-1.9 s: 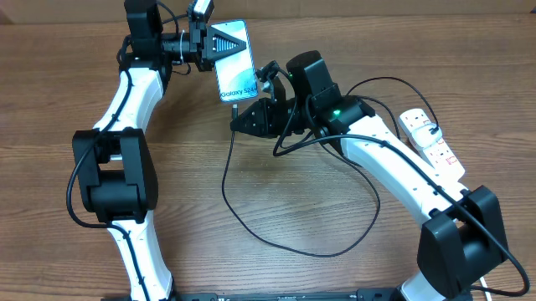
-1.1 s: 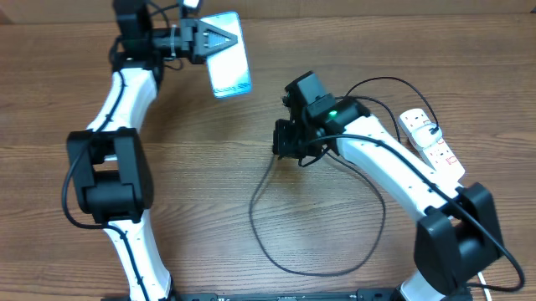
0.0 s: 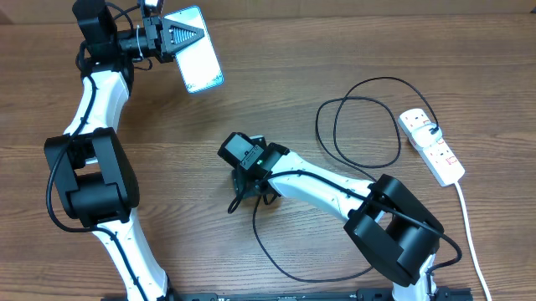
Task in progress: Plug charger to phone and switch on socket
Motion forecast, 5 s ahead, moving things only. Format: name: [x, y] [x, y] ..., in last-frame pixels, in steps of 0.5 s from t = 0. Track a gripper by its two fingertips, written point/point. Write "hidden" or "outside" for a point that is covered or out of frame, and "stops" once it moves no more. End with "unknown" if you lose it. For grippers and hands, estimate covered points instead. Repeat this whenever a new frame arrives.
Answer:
Galaxy smartphone: [194, 49] [195, 50] [195, 51] [195, 51] [216, 55] [232, 57] [226, 56] stops
black charger cable plug: [262, 178] [269, 173] [273, 170] [272, 171] [250, 148] [232, 123] [234, 109] [238, 103] stops
robot's left gripper: [203, 33]/[203, 33] [203, 33]/[203, 33] [203, 35]/[203, 34] [203, 35]/[203, 34] [213, 36]/[213, 35] [239, 41]/[239, 40] stops
robot's right gripper: [245, 186]/[269, 181] [260, 179]/[278, 178] [266, 185]/[274, 185] [271, 181]/[272, 181] [245, 175]/[245, 175] [240, 149]/[240, 149] [234, 141]/[234, 141] [240, 135]/[240, 135] stops

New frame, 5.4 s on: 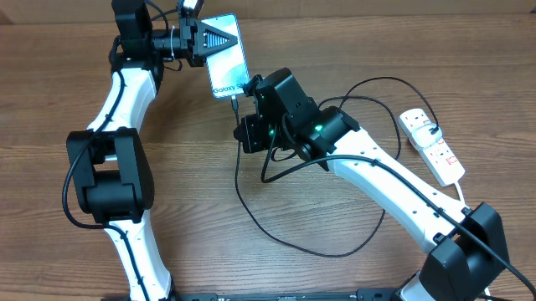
Galaxy smartphone: [225, 56] [225, 56] [225, 55] [225, 54] [225, 55] [225, 55] [225, 55] [225, 55] [222, 55] [212, 53] [209, 53]
black charger cable plug: [234, 103] [234, 103] [234, 102] [233, 101] [230, 98] [227, 95] [224, 92] [235, 93] [251, 119] [268, 163] [269, 176]
robot's left gripper: [236, 40]/[236, 40] [236, 40]/[236, 40] [236, 40]/[236, 39] [236, 39]/[236, 38] [236, 38]/[236, 37] [236, 37]/[235, 37] [236, 39]/[236, 39] [236, 40]/[236, 39] [231, 39]/[231, 38] [218, 36]/[218, 36] [218, 36]/[218, 36]
robot's right gripper: [238, 134]/[238, 134] [237, 133]/[237, 133] [237, 133]/[237, 133] [232, 130]/[232, 130] [236, 126]/[237, 126] [231, 120]/[231, 120] [223, 118]/[223, 118] [234, 114]/[234, 114] [269, 150]/[269, 150] [269, 181]/[279, 178] [239, 189]/[269, 179]

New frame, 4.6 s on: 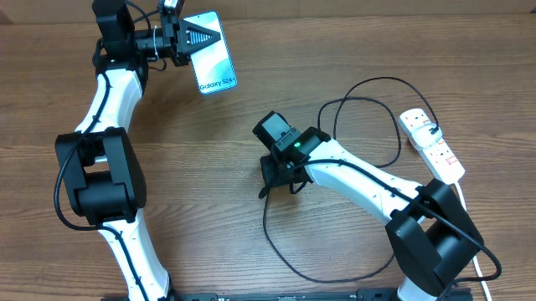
Galaxy smartphone: [210, 53] [209, 53] [209, 53] [209, 53] [209, 53] [212, 53] [223, 55] [230, 57] stops
black charger cable plug: [271, 171] [269, 176] [267, 178] [262, 176] [256, 175] [251, 166] [245, 131] [240, 106] [237, 102] stops
robot's left gripper: [218, 36]/[218, 36] [218, 36]/[218, 36] [218, 36]/[218, 36] [218, 36]/[218, 36] [218, 36]/[218, 36] [218, 36]/[218, 36] [229, 38]/[229, 38] [239, 41]/[239, 40] stops
robot's right gripper: [270, 177]/[283, 174] [245, 189]/[274, 180] [262, 196]/[283, 189] [262, 189]/[274, 185] [272, 184]/[273, 184] [256, 196]/[256, 196] [247, 156]/[247, 156] [244, 140]/[244, 140] [238, 135]/[238, 135] stops

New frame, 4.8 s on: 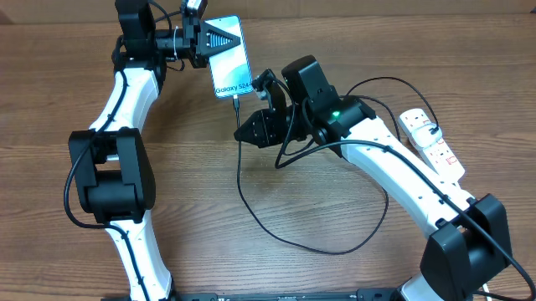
Galaxy smartphone: [229, 56] [229, 56] [227, 55] [226, 55] [225, 55] [221, 52] [221, 50] [247, 59] [275, 88] [296, 120] [270, 156]
black charger cable plug: [236, 102] [236, 100] [235, 100] [234, 100] [234, 99] [231, 96] [232, 92] [253, 107] [279, 131] [297, 158] [261, 191]
robot's left gripper: [239, 41]/[239, 40] [239, 41]/[239, 40] [236, 39]/[236, 39] [236, 40]/[236, 39] [236, 40]/[236, 40] [231, 37]/[231, 36] [231, 35]/[231, 34] [258, 44]/[258, 44] [291, 82]/[292, 82] [314, 120]/[314, 119] [280, 146]/[280, 146]
robot's right gripper: [238, 136]/[238, 136] [240, 134]/[240, 134] [235, 124]/[237, 123] [236, 117]/[243, 115] [231, 115]/[232, 115] [229, 106]/[229, 106] [230, 102]/[230, 102] [223, 130]/[256, 118] [298, 142]/[341, 130] [313, 146]/[361, 136] [305, 132]/[352, 124]

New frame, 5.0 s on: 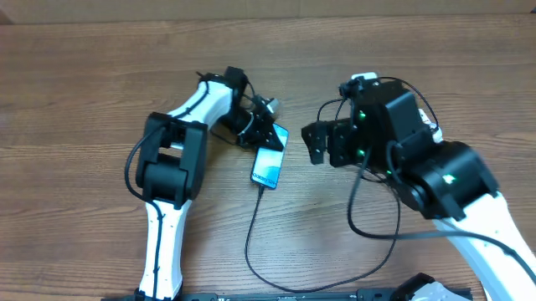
Galaxy smartphone: [270, 156] [266, 149] [263, 144] [262, 148] stops
black charger cable plug: [261, 191] [260, 184] [259, 179] [260, 183] stops
robot's left gripper: [280, 146]/[280, 146] [270, 134]/[273, 133] [268, 136]/[275, 134] [262, 141]/[275, 138] [257, 143]/[277, 138] [231, 133]/[257, 131] [159, 68]/[194, 66] [63, 101]/[134, 104] [21, 141]/[105, 136] stops
robot's right gripper: [305, 132]/[352, 124] [285, 145]/[323, 141] [293, 111]/[330, 126] [329, 156]/[361, 173] [385, 150]/[420, 182] [422, 152]/[440, 169] [434, 152]/[434, 152] [437, 151]/[437, 151] [444, 141]/[444, 141] stops

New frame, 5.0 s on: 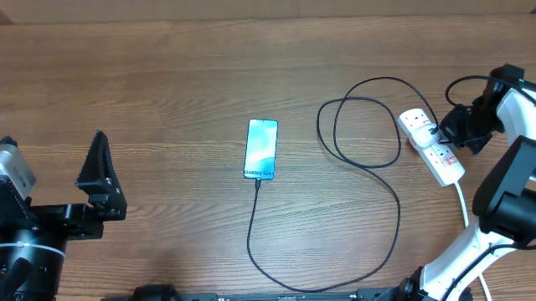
robot's left gripper: [18, 142]/[102, 136] [16, 156]/[99, 145] outside/[71, 272] [16, 293]/[96, 271] outside/[112, 288] outside/[112, 288] outside/[113, 288] outside/[113, 288] outside/[113, 288] outside/[113, 288] [54, 278]/[123, 261]
robot's right gripper: [441, 141]/[441, 141] [433, 151]/[433, 151] [463, 108]/[463, 108] outside [492, 190]/outside [489, 204]/outside [445, 162]/[490, 168] [398, 163]/[434, 166] stops

